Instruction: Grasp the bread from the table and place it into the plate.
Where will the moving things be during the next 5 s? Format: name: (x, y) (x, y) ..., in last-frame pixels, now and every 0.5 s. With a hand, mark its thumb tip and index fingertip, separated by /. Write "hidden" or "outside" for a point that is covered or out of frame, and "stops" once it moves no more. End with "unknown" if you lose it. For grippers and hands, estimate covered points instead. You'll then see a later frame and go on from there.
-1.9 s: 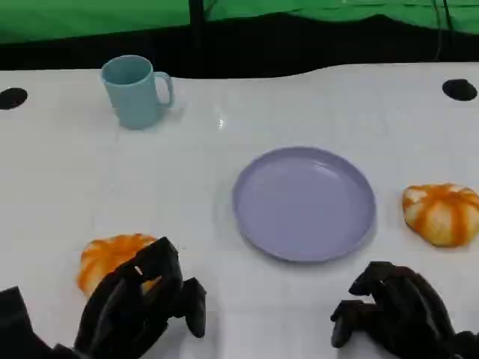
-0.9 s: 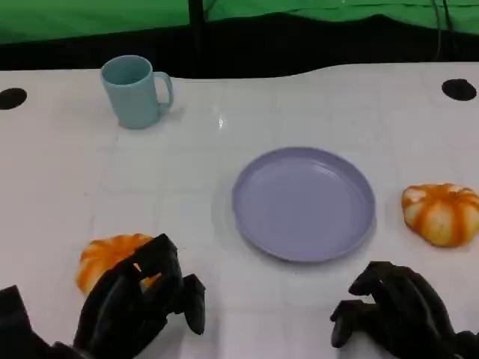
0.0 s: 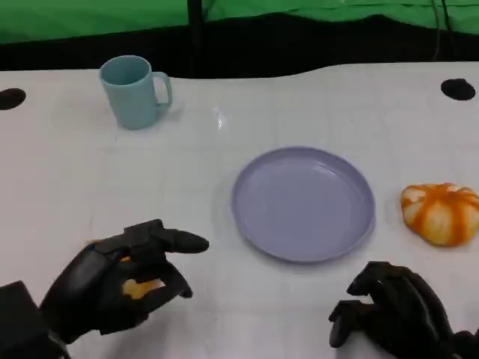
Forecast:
orange-striped bread bun: (121, 269) (121, 269) (122, 270) (123, 270) (122, 269) (123, 260) (128, 248) (136, 234) (153, 213) (176, 189) (228, 172)
left robot hand: (182, 289)/(207, 245) (165, 310)/(188, 221) (139, 323)/(162, 227) (124, 325)/(146, 231) (126, 310)/(144, 230) (129, 293)/(148, 232) (134, 278)/(152, 227) (142, 265)/(156, 213) (158, 247)/(169, 194) (178, 225)/(189, 173) (225, 210)/(237, 161)

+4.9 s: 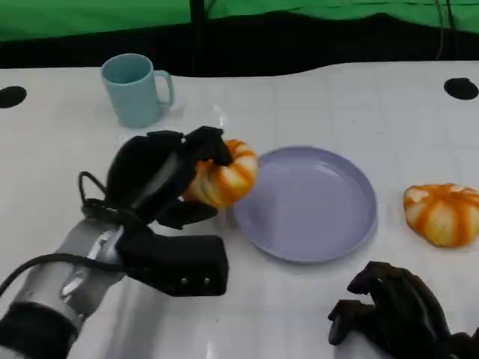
orange-striped bread bun: (219, 173) (265, 168) (306, 165) (302, 187) (300, 200) stops
left robot hand: (217, 212)/(228, 162) (257, 203)/(274, 161) (291, 194)/(315, 153) (291, 207)/(314, 160) (287, 208)/(313, 158) (278, 193)/(313, 143) (275, 228)/(297, 165) (260, 242)/(273, 220) (242, 276)/(242, 244) (225, 310)/(212, 268) (212, 332)/(190, 284)
right robot hand: (334, 343)/(350, 290) (334, 348)/(347, 295) (333, 353)/(347, 298) (333, 353)/(346, 299) (332, 353)/(346, 299) (332, 352)/(345, 298) (330, 352)/(344, 297) (330, 352)/(345, 297) (332, 353)/(347, 298) (335, 354)/(348, 300) (336, 355)/(350, 301)

